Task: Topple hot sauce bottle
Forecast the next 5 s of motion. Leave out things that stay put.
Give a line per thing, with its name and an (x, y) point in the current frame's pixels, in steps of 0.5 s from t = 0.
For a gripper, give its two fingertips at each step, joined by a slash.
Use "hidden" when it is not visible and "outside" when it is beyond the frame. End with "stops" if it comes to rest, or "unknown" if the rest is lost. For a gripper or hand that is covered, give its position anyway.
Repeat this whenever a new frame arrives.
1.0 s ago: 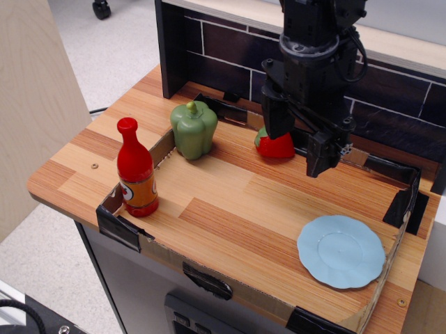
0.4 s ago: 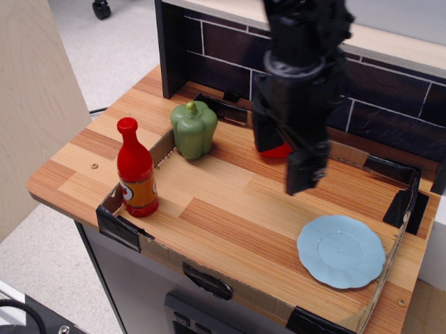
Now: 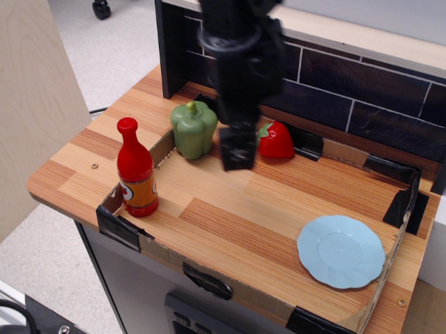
red hot sauce bottle: (137, 173) (137, 173) (137, 173) (137, 173) (137, 173) (138, 175) (156, 177) (161, 191) (167, 205) (166, 206) (167, 209)
black robot gripper: (238, 168)/(231, 125) (173, 149)/(187, 108) (136, 145)/(159, 104) (127, 151)/(151, 112) (129, 150)/(147, 126) (133, 152)/(142, 137) (166, 169)/(168, 152) (215, 210)/(208, 192) (226, 237)/(225, 217) (210, 225)/(219, 188) (206, 204)/(214, 160)

